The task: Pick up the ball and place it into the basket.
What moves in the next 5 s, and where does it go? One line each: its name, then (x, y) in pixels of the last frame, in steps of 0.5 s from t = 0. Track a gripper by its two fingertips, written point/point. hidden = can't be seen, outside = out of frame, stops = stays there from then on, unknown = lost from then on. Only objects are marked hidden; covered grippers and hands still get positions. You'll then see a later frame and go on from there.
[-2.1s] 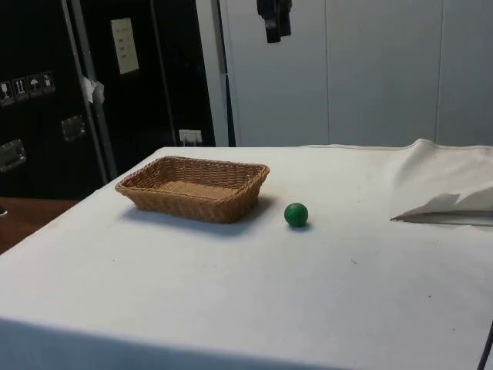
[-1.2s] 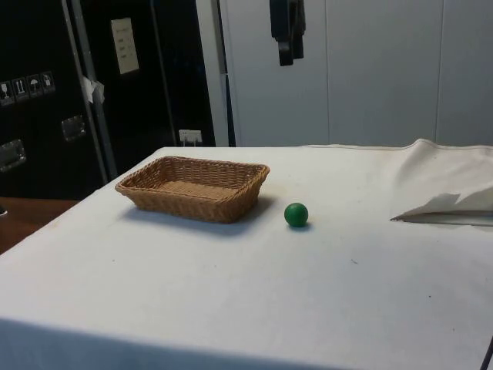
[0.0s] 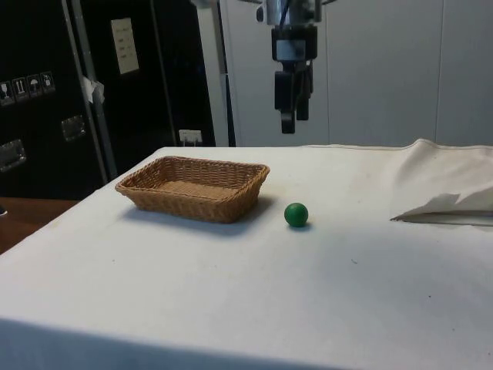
green ball: (296, 215) (296, 215) (296, 215) (296, 215) (296, 215) (296, 215) (297, 214) (295, 207) (288, 186) (278, 159) (259, 133)
black robot gripper: (288, 132)/(303, 119) (288, 163)/(301, 146) (288, 187)/(299, 167) (289, 206)/(299, 183) (292, 210)/(300, 187) (293, 217)/(300, 197) (294, 224)/(298, 210) (293, 218)/(297, 206) (286, 197)/(290, 186) (275, 170)/(281, 160) (256, 143)/(262, 135)

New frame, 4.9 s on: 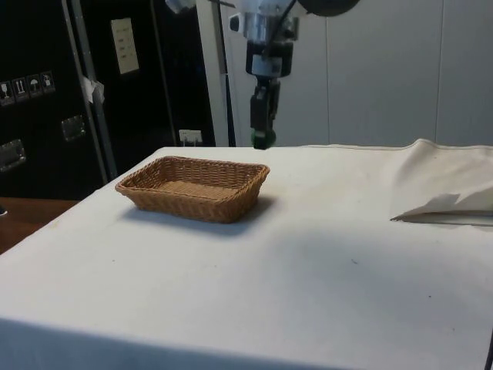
green ball: (263, 138) (242, 124) (219, 119) (200, 123) (191, 142) (189, 166) (193, 184) (191, 191) (188, 193) (185, 195) (183, 196)
black robot gripper: (260, 148)/(267, 140) (238, 135)/(245, 127) (215, 129)/(222, 122) (197, 132)/(203, 125) (188, 151)/(194, 143) (187, 176)/(193, 167) (189, 192)/(196, 180) (190, 189)/(199, 174) (192, 172)/(203, 158) (195, 155)/(207, 143) (205, 141)/(215, 130)

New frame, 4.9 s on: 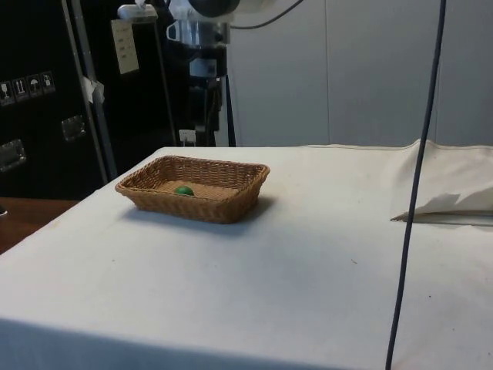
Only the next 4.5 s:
black robot gripper: (202, 141)/(213, 130) (216, 142)/(223, 130) (233, 142)/(239, 130) (241, 143)/(245, 132) (244, 136)/(249, 127) (245, 129)/(253, 121) (245, 128)/(255, 118) (243, 118)/(256, 109) (253, 104)/(264, 96) (265, 97)/(276, 89)

